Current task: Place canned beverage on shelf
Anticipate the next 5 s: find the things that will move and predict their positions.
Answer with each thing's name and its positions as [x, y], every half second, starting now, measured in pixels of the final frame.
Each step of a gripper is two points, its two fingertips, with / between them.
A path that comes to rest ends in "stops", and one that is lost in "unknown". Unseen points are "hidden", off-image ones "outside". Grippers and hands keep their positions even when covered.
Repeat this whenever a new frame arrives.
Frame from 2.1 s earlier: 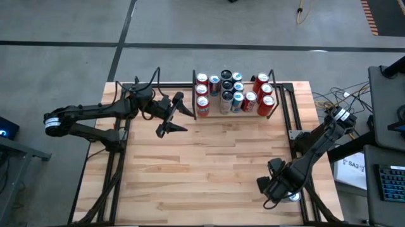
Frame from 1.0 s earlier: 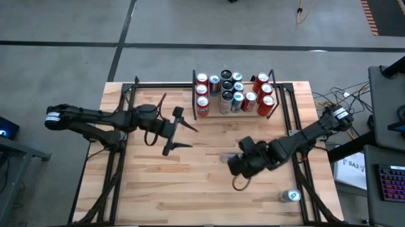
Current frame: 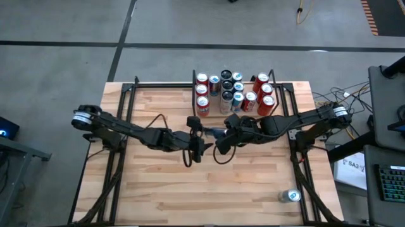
blue and silver slim can: [216, 133] [214, 131] [206, 128] [198, 124] [187, 116] [179, 107] [187, 105] [190, 104] [200, 95] [215, 78] [214, 81]
robot's left gripper: [213, 130]/[213, 143] [213, 125]/[215, 137] [213, 126]/[215, 135] [203, 118]/[205, 128] [181, 107]/[185, 117] [180, 97]/[185, 107] [188, 96]/[193, 106] [191, 96]/[196, 106] [185, 89]/[196, 103] [180, 85]/[190, 97] [180, 83]/[187, 94]
robot's right gripper: [218, 136]/[224, 130] [213, 134]/[220, 128] [210, 135]/[218, 127] [212, 132]/[219, 118] [198, 135]/[204, 118] [183, 116]/[191, 100] [179, 106]/[187, 90] [181, 103]/[186, 92] [189, 92]/[195, 82] [206, 74]/[213, 67] [207, 79]/[214, 73]

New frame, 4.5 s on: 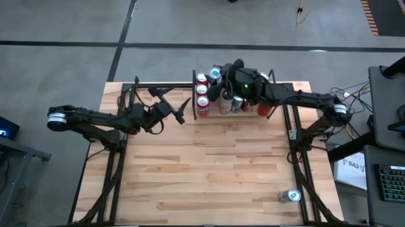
blue and silver slim can: [215, 78] [214, 81] [213, 84] [213, 86] [212, 88] [211, 90] [212, 91] stops
robot's left gripper: [180, 85]/[190, 97] [180, 83]/[187, 94] [178, 83]/[185, 94] [177, 81]/[183, 91] stops
robot's right gripper: [206, 74]/[213, 67] [207, 79]/[214, 73] [206, 79]/[213, 74] [205, 80]/[212, 75] [204, 83]/[211, 78] [204, 84]/[211, 79] [205, 84]/[212, 80] [207, 84]/[214, 80] stops

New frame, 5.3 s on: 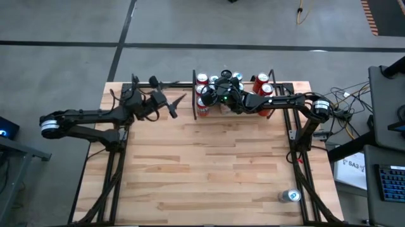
robot's left gripper: [180, 82]/[186, 92] [186, 85]/[191, 96] [181, 80]/[188, 90] [181, 80]/[188, 90] [181, 80]/[188, 90] [181, 79]/[188, 90] [181, 80]/[188, 90] [181, 80]/[188, 90] [181, 80]/[188, 91] [187, 93]/[192, 105] [189, 118]/[192, 131]
robot's right gripper: [208, 85]/[215, 81] [208, 85]/[216, 81] [208, 85]/[216, 81] [208, 86]/[216, 81] [207, 85]/[215, 80] [219, 86]/[219, 86] [215, 88]/[215, 88] [215, 87]/[215, 87] [217, 90]/[217, 90] [222, 140]/[222, 140] [254, 189]/[254, 189]

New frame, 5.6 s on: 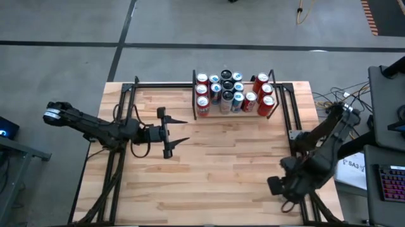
blue and silver slim can: hidden [289, 196] hidden hidden hidden hidden hidden hidden [235, 172] [219, 162] [213, 148]
robot's left gripper: [188, 123]/[190, 137] [187, 119]/[190, 133] [187, 119]/[190, 133] [187, 119]/[190, 133] [187, 119]/[190, 133] [187, 119]/[190, 133] [187, 119]/[190, 133] [187, 120]/[190, 133] [189, 129]/[190, 143] [190, 137]/[189, 151] [201, 139]/[202, 151]
robot's right gripper: [287, 190]/[287, 190] [291, 191]/[291, 191] [293, 200]/[307, 197] [287, 200]/[302, 195] [287, 197]/[302, 192] [286, 197]/[301, 192] [283, 198]/[296, 194] [281, 199]/[291, 195] [247, 178]/[254, 172] [224, 163]/[228, 156] [218, 150]/[221, 141]

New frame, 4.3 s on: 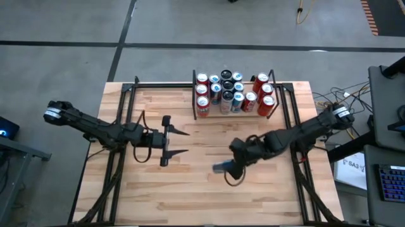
blue and silver slim can: [224, 166] [213, 154] [215, 139] hidden hidden hidden hidden [184, 130] [185, 126] [189, 125] [195, 120]
robot's left gripper: [190, 135]/[189, 149] [197, 140]/[197, 153] [204, 135]/[207, 149] [208, 131]/[210, 146] [208, 132]/[209, 145] [206, 129]/[209, 138] [196, 127]/[199, 137] [188, 123]/[193, 133] [187, 119]/[193, 128] [190, 120]/[195, 129] [188, 118]/[197, 131]
robot's right gripper: [230, 168]/[235, 162] [219, 156]/[222, 148] [221, 143]/[223, 134] [211, 143]/[213, 133] [206, 141]/[208, 131] [204, 143]/[207, 127] [211, 144]/[216, 125] [190, 141]/[197, 124] [183, 130]/[192, 116] [181, 127]/[189, 114] [189, 119]/[195, 110]

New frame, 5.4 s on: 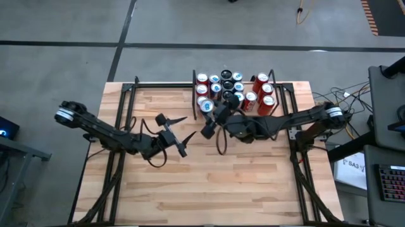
blue and silver slim can: [207, 109] [213, 108] [220, 107] [216, 107] [215, 107] [215, 106] [215, 106] [215, 106] hidden hidden hidden
robot's left gripper: [188, 118]/[196, 131] [177, 115]/[184, 128] [171, 113]/[178, 125] stops
robot's right gripper: [201, 109]/[208, 101] [208, 107]/[216, 101] [214, 104]/[221, 100] [211, 106]/[218, 102] [211, 102]/[218, 99] [210, 102]/[220, 98] [209, 102]/[220, 97] [207, 96]/[219, 91] [207, 111]/[209, 108] [218, 110]/[218, 110] [218, 105]/[218, 105]

